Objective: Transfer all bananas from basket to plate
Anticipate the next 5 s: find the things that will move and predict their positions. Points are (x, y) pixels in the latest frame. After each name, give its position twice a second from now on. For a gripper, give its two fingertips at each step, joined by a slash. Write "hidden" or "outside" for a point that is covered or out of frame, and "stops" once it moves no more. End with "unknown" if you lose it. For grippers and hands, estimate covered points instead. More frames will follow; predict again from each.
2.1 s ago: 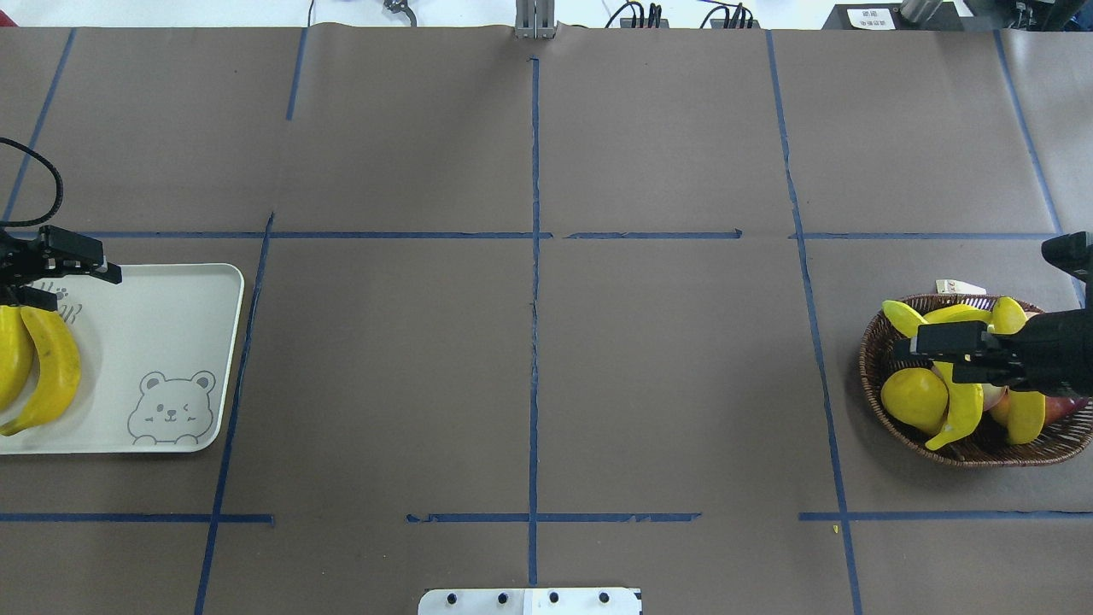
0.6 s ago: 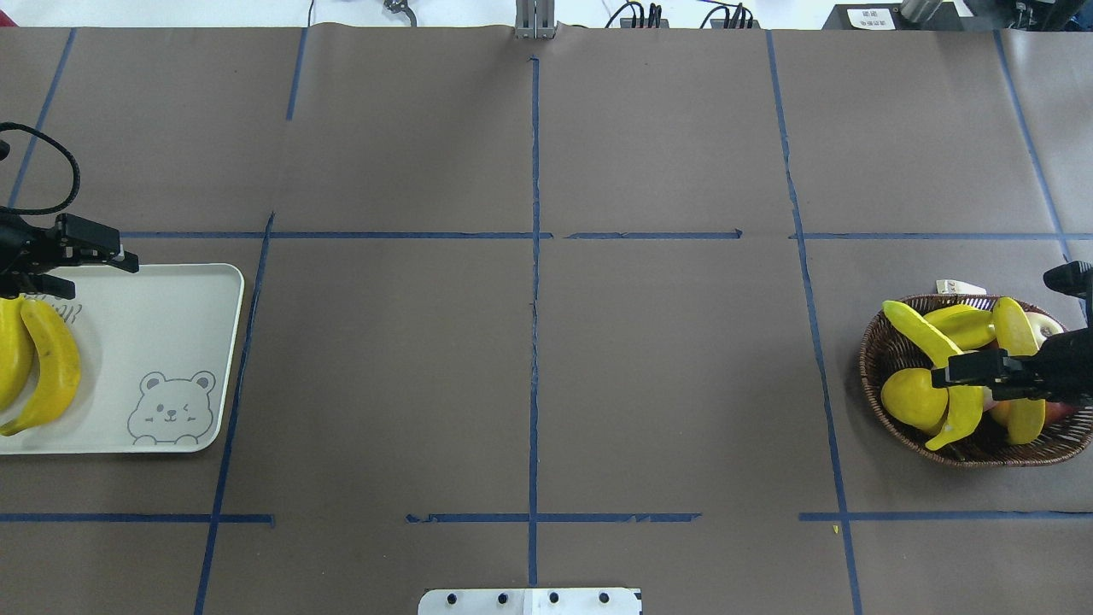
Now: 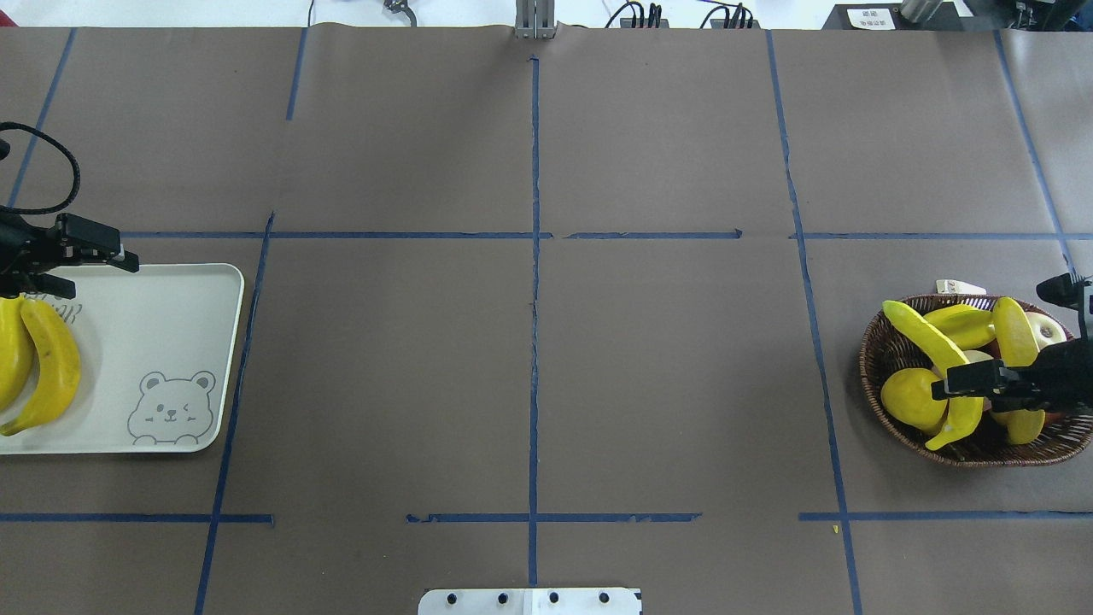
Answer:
slender yellow banana: (946, 367) (944, 366) (956, 352) (956, 321) (853, 273) (716, 267) (588, 299) (549, 318) (540, 325) stops
robot's left gripper: (74, 289)/(134, 265) (74, 289)/(134, 265) (74, 289)/(134, 265) (89, 281)/(148, 257) (192, 262)/(247, 230) (312, 266)/(365, 224) (410, 277)/(466, 231) (480, 298)/(538, 250) (507, 308)/(564, 262) (518, 305)/(561, 270) (529, 298)/(552, 279)
robot's right gripper: (933, 392)/(989, 403) (935, 397)/(972, 405) (946, 396)/(970, 402) (964, 363)/(986, 370) (858, 307)/(881, 314) (669, 299)/(699, 304) (572, 342)/(605, 346) (539, 357)/(573, 360) (530, 361)/(564, 364) (529, 362)/(563, 365) (517, 359)/(578, 365)

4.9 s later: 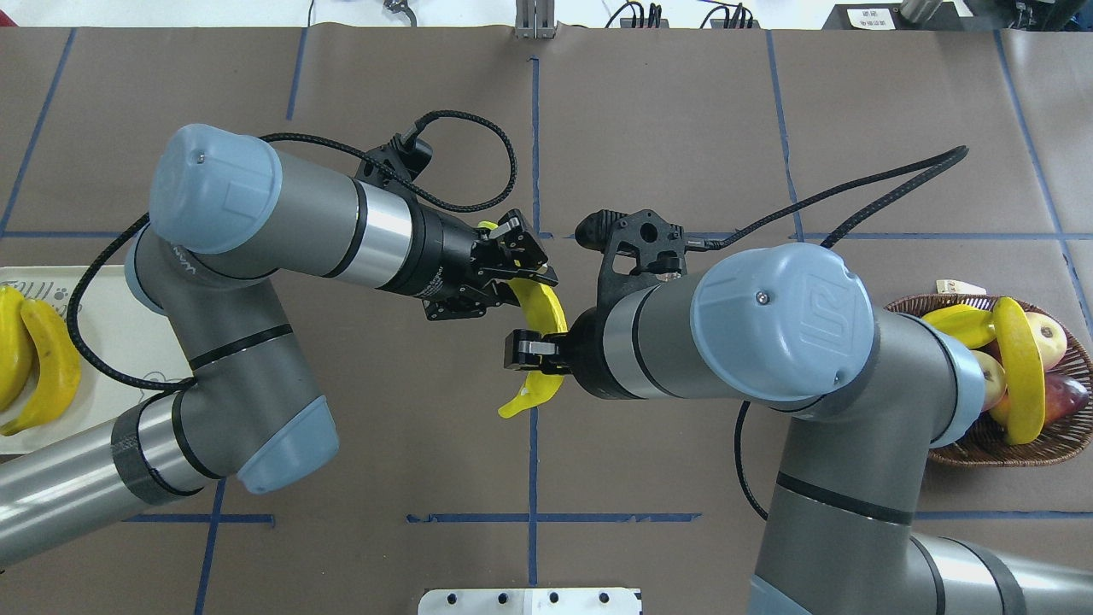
slender yellow banana: (538, 318) (512, 312) (379, 298) (187, 323) (101, 338) (106, 346) stops
robot's left gripper: (529, 298)/(553, 279) (519, 295)/(542, 276) (377, 273)/(399, 256) (173, 299)/(197, 289) (96, 322)/(121, 315) (83, 323)/(127, 311) (72, 301)/(134, 283) (115, 264)/(179, 240) (165, 266)/(229, 240) (209, 287)/(272, 264) (241, 291)/(304, 268)
robot's right gripper: (523, 360)/(569, 365) (515, 353)/(597, 361) (574, 338)/(655, 348) (612, 322)/(691, 335) (618, 317)/(696, 330) (625, 314)/(703, 328) (721, 336)/(800, 348) (859, 354)/(941, 352) (948, 357)/(1030, 347) (987, 369)/(1069, 359) (997, 380)/(1076, 371)

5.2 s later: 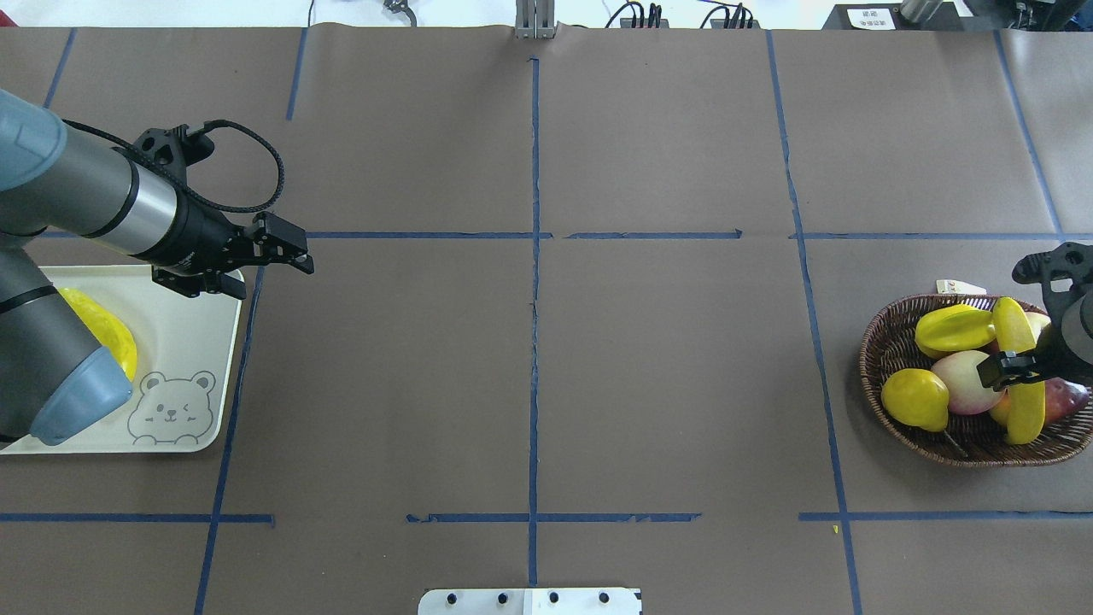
thick yellow banana: (1021, 371) (1022, 371) (1022, 371) (1023, 371) (1026, 371) (1049, 349) (1035, 303) (910, 260) (731, 279) (606, 331) (546, 364)
robot's left gripper: (247, 290)/(309, 267) (252, 291)/(315, 268) (252, 291)/(315, 268) (253, 291)/(315, 268) (253, 292)/(316, 268) (255, 295)/(317, 271) (260, 293)/(322, 269) (293, 284)/(355, 257) (367, 275)/(420, 237) (445, 279)/(495, 230) (506, 319)/(558, 272)
robot's right gripper: (996, 385)/(1072, 376) (987, 395)/(1057, 385) (990, 396)/(1058, 387) (994, 398)/(1061, 389) (1007, 397)/(1043, 392) (1035, 375)/(1069, 371) (1041, 333)/(1075, 330) (885, 268)/(913, 269) (715, 295)/(741, 297) (576, 365)/(601, 368) (524, 387)/(550, 389)

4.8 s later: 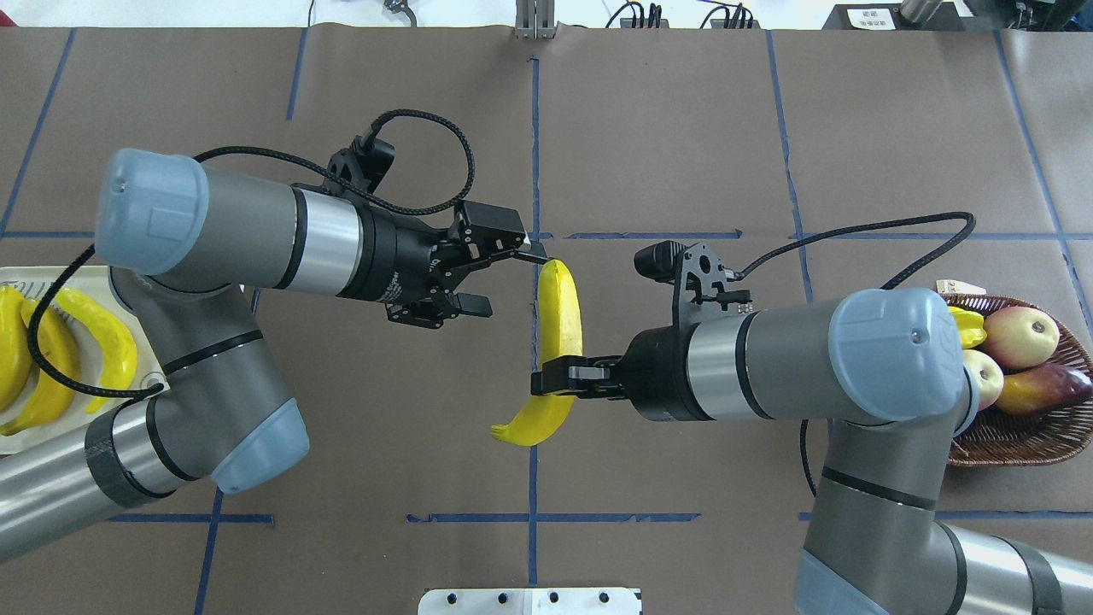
thick yellow banana: (553, 357) (541, 369) (540, 372) (554, 369) (547, 356) (436, 298) (267, 323) (187, 344) (179, 357) stops
robot's left gripper: (488, 303)/(539, 255) (517, 336)/(570, 291) (532, 349)/(580, 310) (552, 340)/(570, 325) (546, 332)/(563, 318) (436, 273)/(452, 258) (254, 283)/(271, 272) (169, 321)/(189, 310) (127, 317)/(184, 291) (57, 266)/(118, 243) outside
robot's right gripper: (537, 382)/(563, 384) (521, 390)/(548, 391) (520, 391)/(546, 392) (514, 389)/(559, 392) (512, 386)/(578, 390) (550, 366)/(614, 372) (615, 320)/(676, 332) (641, 302)/(700, 317) (669, 298)/(727, 313) (816, 269)/(873, 281) (1010, 239)/(1072, 233)

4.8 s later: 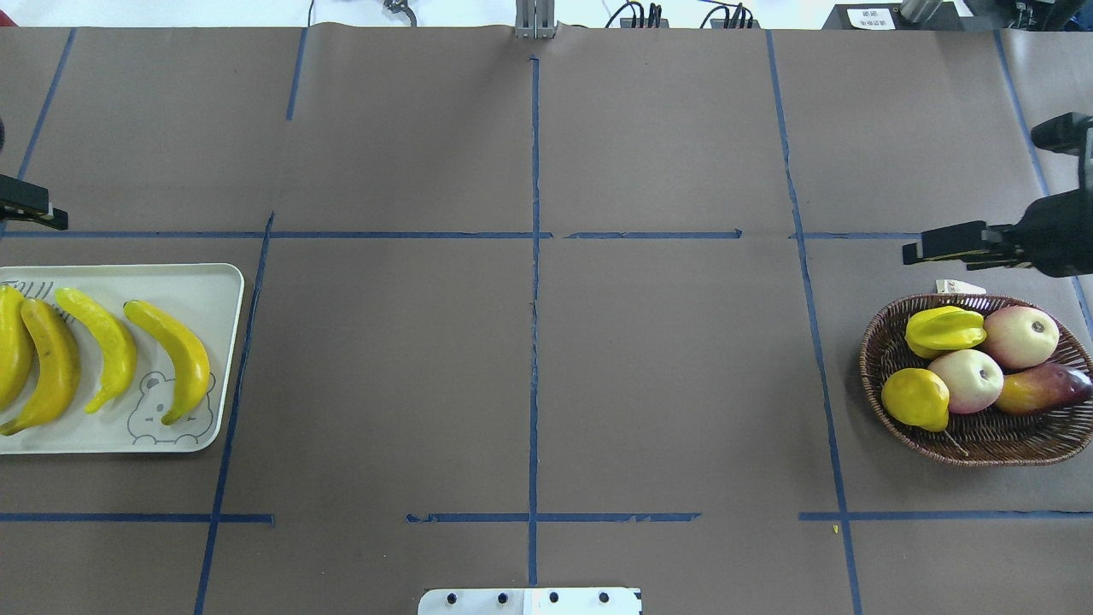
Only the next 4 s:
robot's left gripper: outside/(58, 221) outside outside outside outside stops
robot's right gripper: (912, 255)/(970, 259) outside outside outside outside outside stops

